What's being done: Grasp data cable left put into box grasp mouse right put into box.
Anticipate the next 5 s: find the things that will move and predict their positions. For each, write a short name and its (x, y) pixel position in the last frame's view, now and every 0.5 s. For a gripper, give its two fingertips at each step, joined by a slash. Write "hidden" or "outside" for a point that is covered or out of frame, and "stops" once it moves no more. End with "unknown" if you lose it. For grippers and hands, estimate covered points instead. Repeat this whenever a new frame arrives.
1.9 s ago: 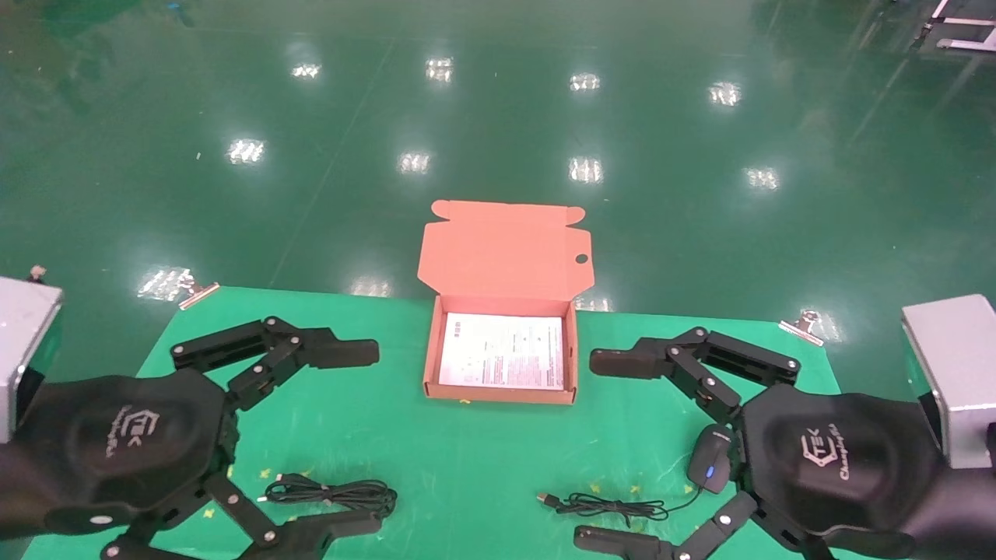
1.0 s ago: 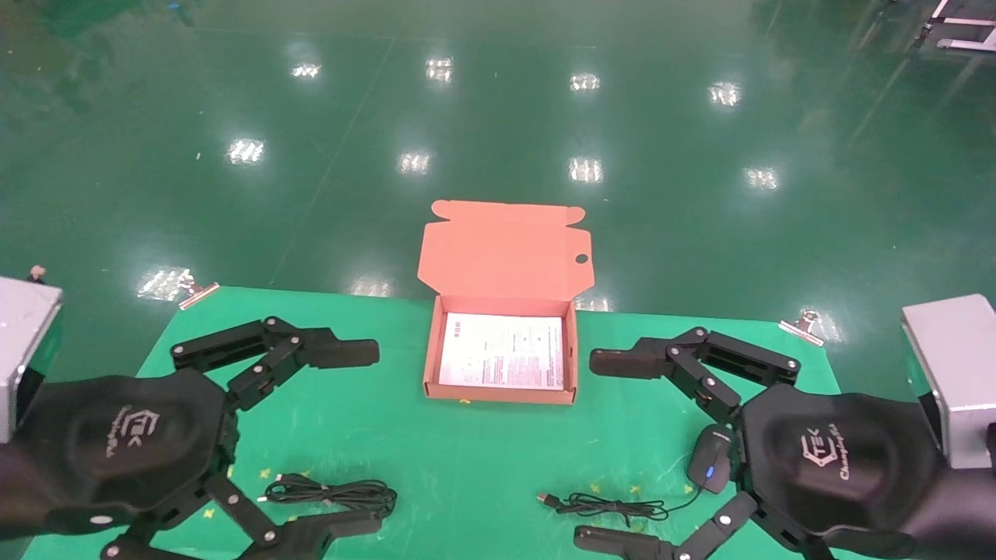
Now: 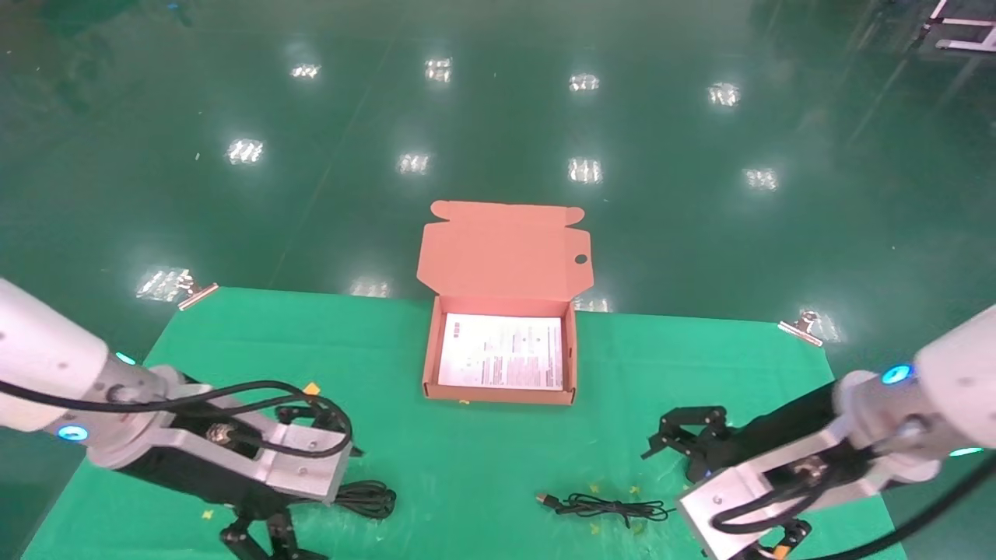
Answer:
coiled black data cable: (331, 495) (331, 495) (331, 495) (331, 495) (331, 495) (331, 495) (331, 493) (331, 492) (327, 427) (350, 305) (379, 196)
black wired mouse: (711, 457) (711, 457) (711, 457) (711, 457) (711, 457) (711, 457) (711, 457) (711, 457) (717, 432) (652, 319) (543, 201)
robot's left gripper: (316, 556)/(344, 476) (313, 553)/(325, 483) (328, 536)/(327, 475) (328, 533)/(327, 474) (325, 532)/(325, 473) (327, 526)/(327, 478) (330, 515)/(330, 492) (330, 503)/(330, 494) (326, 436)/(326, 428) (348, 319)/(348, 310) (376, 215)/(376, 207)
robot's right gripper: (704, 547)/(657, 474) (686, 538)/(655, 468) (656, 544)/(635, 477) (643, 533)/(624, 470) (640, 529)/(621, 468) (637, 524)/(621, 473) (631, 512)/(623, 485) (627, 501)/(625, 493) (655, 424)/(654, 421) (654, 254)/(654, 251) (550, 113)/(550, 109)

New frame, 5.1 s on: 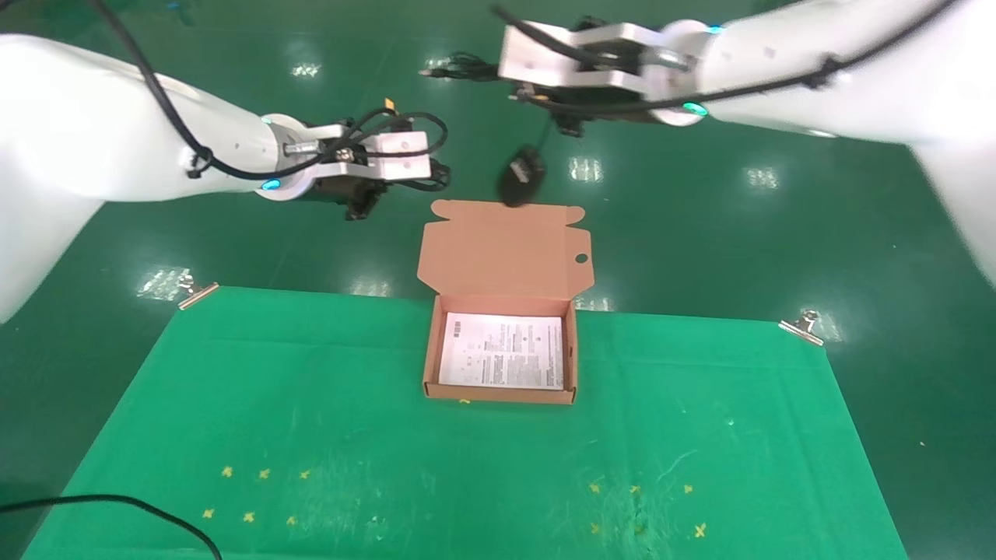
coiled black data cable: (384, 174) (336, 176) (280, 204) (281, 204) (282, 205) (282, 204) (324, 224) (381, 256) (438, 291) (496, 326) (505, 339)
black wired mouse: (521, 177) (538, 215) (506, 272) (502, 314) (499, 356) (488, 365) (491, 371) stops
robot's left gripper: (374, 202)/(373, 193) (322, 191)/(321, 183) (269, 215)/(268, 207) (265, 218)/(264, 209) (265, 218)/(264, 210) (265, 218)/(264, 210) (312, 241)/(312, 233) (426, 275)/(425, 267) (478, 315)/(478, 308) (495, 343)/(495, 335) (495, 341)/(495, 330)
robot's right gripper: (533, 101)/(533, 98) (493, 128)/(494, 125) (475, 207)/(476, 203) (468, 277)/(469, 274) (498, 316)/(499, 314) (498, 323)/(499, 321) (516, 317)/(518, 310) (615, 290)/(625, 262) (684, 302)/(704, 248) (702, 299)/(726, 236) (704, 294)/(729, 231)

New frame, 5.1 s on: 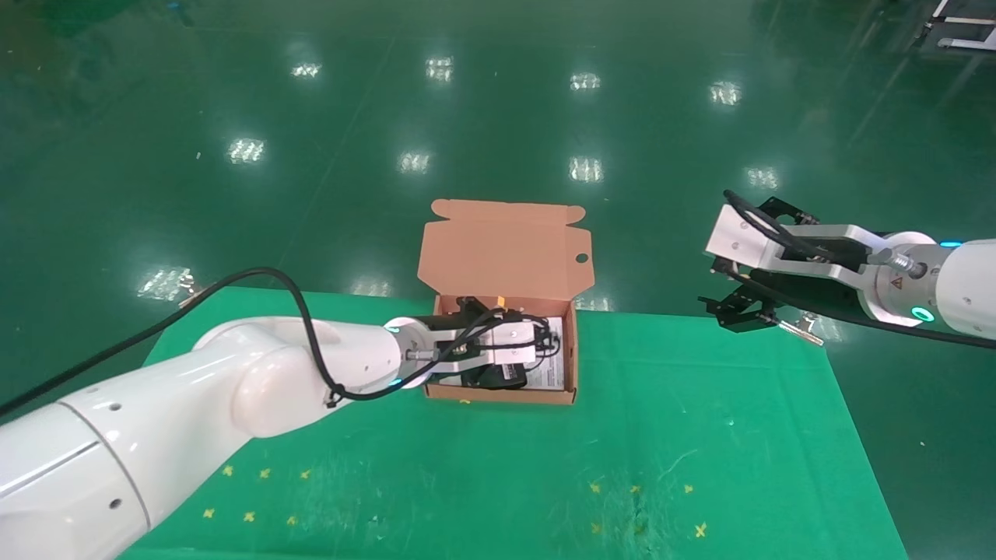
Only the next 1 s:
robot's left gripper: (495, 329)/(494, 316) (481, 264)/(471, 230) (476, 333)/(454, 284)
robot's right gripper: (706, 285)/(730, 221) (721, 258)/(739, 188) (670, 346)/(688, 281)

